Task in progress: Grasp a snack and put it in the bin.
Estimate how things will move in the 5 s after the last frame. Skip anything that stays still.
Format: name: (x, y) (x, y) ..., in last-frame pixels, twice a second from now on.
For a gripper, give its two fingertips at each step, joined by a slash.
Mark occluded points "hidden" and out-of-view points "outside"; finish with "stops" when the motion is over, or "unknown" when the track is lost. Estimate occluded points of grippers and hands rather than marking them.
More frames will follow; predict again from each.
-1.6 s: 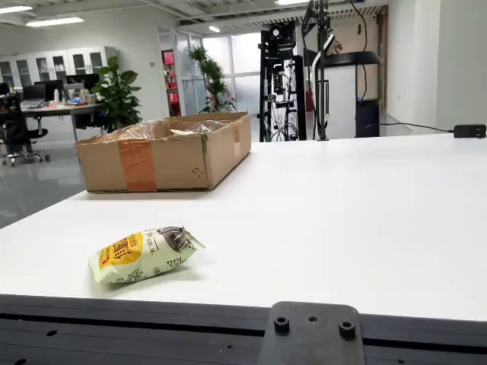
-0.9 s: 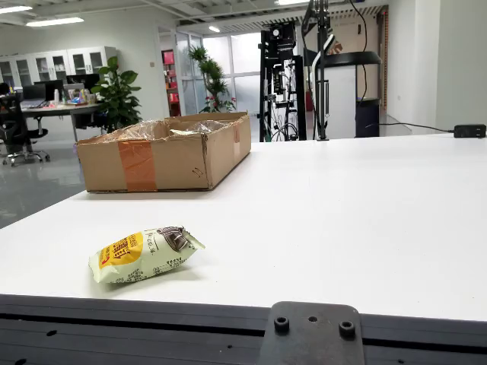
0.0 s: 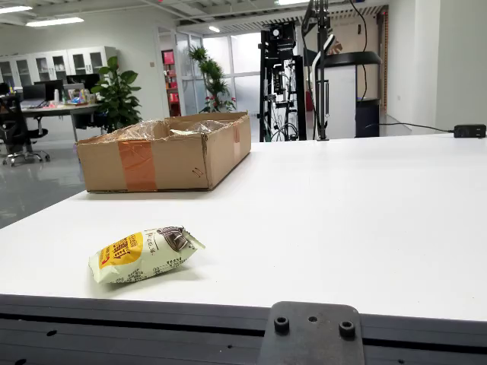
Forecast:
gripper with red fingers: outside outside (113, 52)/(126, 52) (116, 70)/(126, 66) (117, 94)/(125, 88) (118, 124)/(122, 116) (122, 148)/(124, 139) (131, 163)/(132, 153) (140, 179)/(140, 168) (129, 196)/(130, 184) (120, 216)/(121, 200)

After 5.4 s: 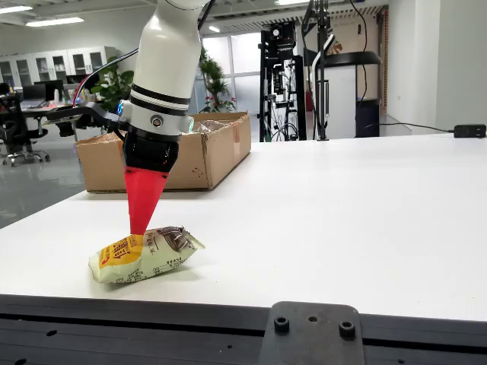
pale green and yellow snack packet: (145, 255) (145, 255) (145, 255) (145, 255) (152, 242) (153, 210) (144, 148) (134, 85) (158, 68) (159, 67) (166, 134)
gripper with red fingers: (137, 233)/(135, 214) (144, 247)/(139, 226) (138, 262)/(135, 239) (146, 274)/(143, 253) (156, 264)/(153, 246) (158, 232)/(156, 218) (150, 168)/(150, 159) (142, 103)/(144, 100) (165, 82)/(166, 81) (163, 80)/(164, 78) (154, 84)/(156, 82)

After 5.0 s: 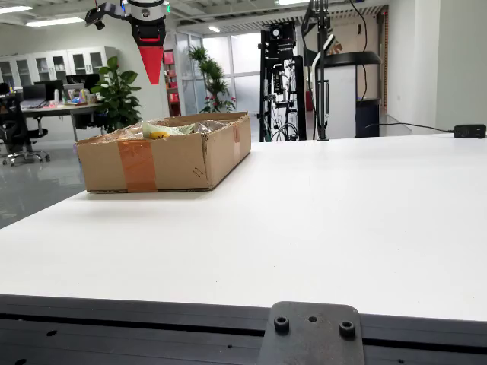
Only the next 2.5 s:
gripper with red fingers: (154, 84)/(156, 82) (150, 47)/(154, 40) (127, 16)/(133, 7) outside outside outside

